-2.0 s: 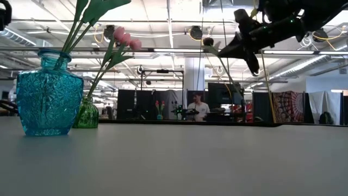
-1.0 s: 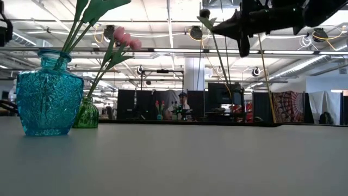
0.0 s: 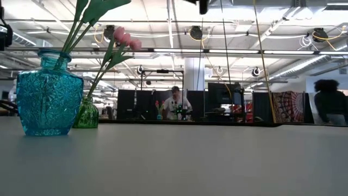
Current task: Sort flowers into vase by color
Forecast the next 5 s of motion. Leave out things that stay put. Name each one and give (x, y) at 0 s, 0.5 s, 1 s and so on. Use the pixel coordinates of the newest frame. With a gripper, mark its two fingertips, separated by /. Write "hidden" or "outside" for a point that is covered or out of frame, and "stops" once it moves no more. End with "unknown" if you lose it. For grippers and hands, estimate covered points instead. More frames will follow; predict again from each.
dark red flower with long green stem: (175, 9) (158, 9) (141, 8) (140, 8) (140, 8) (139, 8) (139, 8) (139, 8) hidden hidden hidden

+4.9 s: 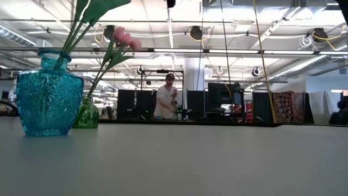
robot's right gripper: outside outside (149, 11)/(151, 13) (156, 20)/(158, 22) (161, 29)/(163, 30) (177, 19)/(179, 22) (210, 19)/(210, 24) (215, 32)/(215, 37) stops

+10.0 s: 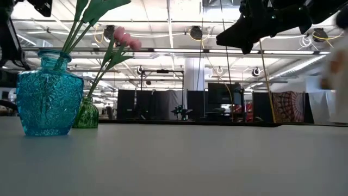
robot's left gripper: outside outside outside outside outside (12, 12)/outside (18, 27)/outside stops
robot's right gripper: (216, 38)/(216, 42) (218, 45)/(218, 48) (226, 60)/(226, 64) (230, 65)/(230, 69) (231, 68)/(231, 72) (235, 81)/(235, 84) (250, 107)/(251, 110) stops

